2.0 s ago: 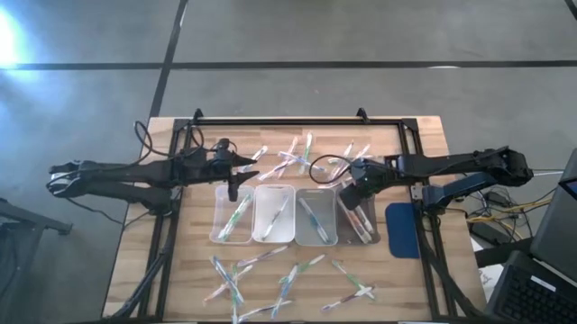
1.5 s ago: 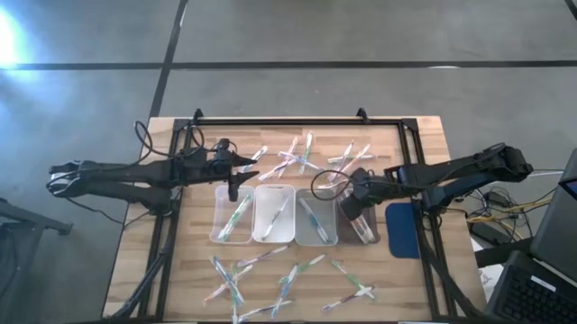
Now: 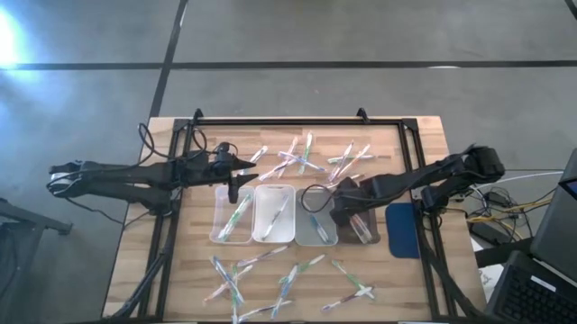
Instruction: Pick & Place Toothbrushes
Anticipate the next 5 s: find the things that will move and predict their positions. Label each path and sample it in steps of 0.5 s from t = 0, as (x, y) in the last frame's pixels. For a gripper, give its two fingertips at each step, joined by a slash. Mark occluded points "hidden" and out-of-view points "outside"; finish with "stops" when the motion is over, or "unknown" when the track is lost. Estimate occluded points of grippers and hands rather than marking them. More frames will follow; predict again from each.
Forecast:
robot's left gripper: (256, 164)/(258, 174) (256, 164)/(258, 174) (256, 164)/(258, 174) (256, 164)/(258, 174) (256, 165)/(258, 174) (256, 160)/(258, 170) (251, 139)/(256, 150) (241, 125)/(249, 135) stops
robot's right gripper: (343, 207)/(344, 206) (342, 208)/(344, 206) (340, 212)/(346, 206) (339, 192)/(346, 186) (333, 142)/(337, 138) (321, 136)/(323, 132) (311, 154)/(314, 147) (307, 161)/(310, 152) (304, 167)/(307, 160) stops

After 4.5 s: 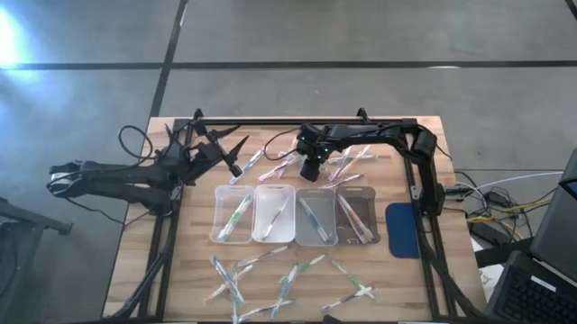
blue wrapped toothbrush: (302, 162) (302, 161) (298, 149) (297, 149) (302, 166) (310, 185) (317, 197) (317, 206) (314, 210) (314, 212) (315, 214)
robot's right gripper: (305, 167)/(307, 163) (306, 166)/(307, 165) (303, 155)/(304, 154) (302, 153)/(303, 152) (306, 179)/(307, 178) (319, 196)/(320, 195) (326, 208)/(327, 208) (320, 216)/(321, 215) (318, 218)/(319, 218) stops

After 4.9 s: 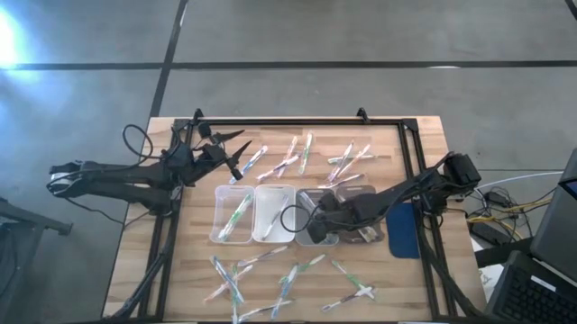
robot's right gripper: (320, 222)/(321, 222) (314, 225)/(318, 223) (321, 223)/(327, 219) (340, 216)/(340, 216) (339, 220)/(339, 220) (349, 209)/(349, 209) (348, 162)/(348, 162) (327, 145)/(327, 144) (329, 145)/(329, 145) (335, 134)/(335, 134) (334, 134)/(334, 134)

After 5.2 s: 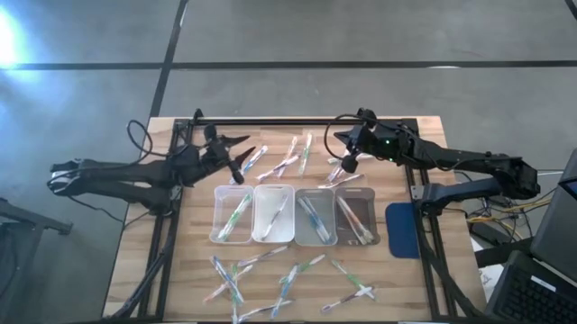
purple wrapped toothbrush: (342, 161) (342, 161) (342, 161) (342, 161) (342, 161) (342, 161) (342, 161) (342, 161) (340, 160) (338, 153) (338, 140)
robot's left gripper: (249, 136)/(255, 146) (259, 131)/(265, 140) (270, 129)/(274, 138) (273, 137)/(277, 146) (269, 139)/(273, 147) (278, 131)/(283, 140) (273, 131)/(279, 139) stops
robot's right gripper: (334, 134)/(334, 134) (333, 135)/(333, 135) (353, 127)/(353, 127) (353, 128)/(353, 127) (351, 145)/(351, 145) (348, 155)/(347, 151) (347, 156)/(343, 147) (350, 153)/(346, 146) (351, 152)/(349, 148) (350, 148)/(350, 147) (348, 138)/(348, 137)

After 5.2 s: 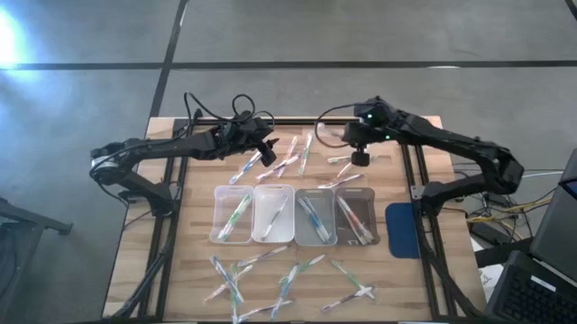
purple wrapped toothbrush: (338, 134) (332, 140) (334, 147) (334, 147) (332, 148) (319, 150) (311, 151) (311, 151) (305, 147) (296, 149) (287, 157)
robot's left gripper: (273, 130)/(278, 138) (276, 129)/(281, 138) (291, 135)/(293, 145) (305, 144)/(306, 155) (318, 143)/(319, 155) (319, 145)/(320, 156) (318, 148)/(318, 156) (318, 151)/(318, 152) (309, 146)/(309, 148) (288, 152)/(288, 153) (287, 168)/(288, 169)
robot's right gripper: (340, 140)/(340, 139) (323, 152)/(323, 151) (320, 155)/(319, 154) (320, 155)/(320, 154) (319, 157)/(319, 156) (308, 158)/(308, 157) (303, 160)/(303, 159) (304, 161)/(303, 158) (313, 161)/(313, 152) (345, 133)/(351, 125) (360, 128)/(365, 123)

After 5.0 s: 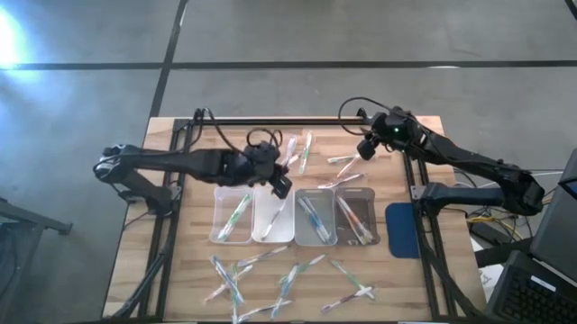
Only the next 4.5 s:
purple wrapped toothbrush: (287, 157) (286, 173) (286, 190) (284, 201) (280, 208) (277, 213) stops
robot's left gripper: (287, 168)/(288, 169) (285, 191)/(285, 192) (283, 205)/(284, 205) (276, 211)/(277, 212) (275, 215)/(276, 215) (274, 215)/(275, 216) (272, 214)/(277, 217) (274, 204)/(279, 209) (273, 172)/(278, 177) (278, 141)/(283, 146)

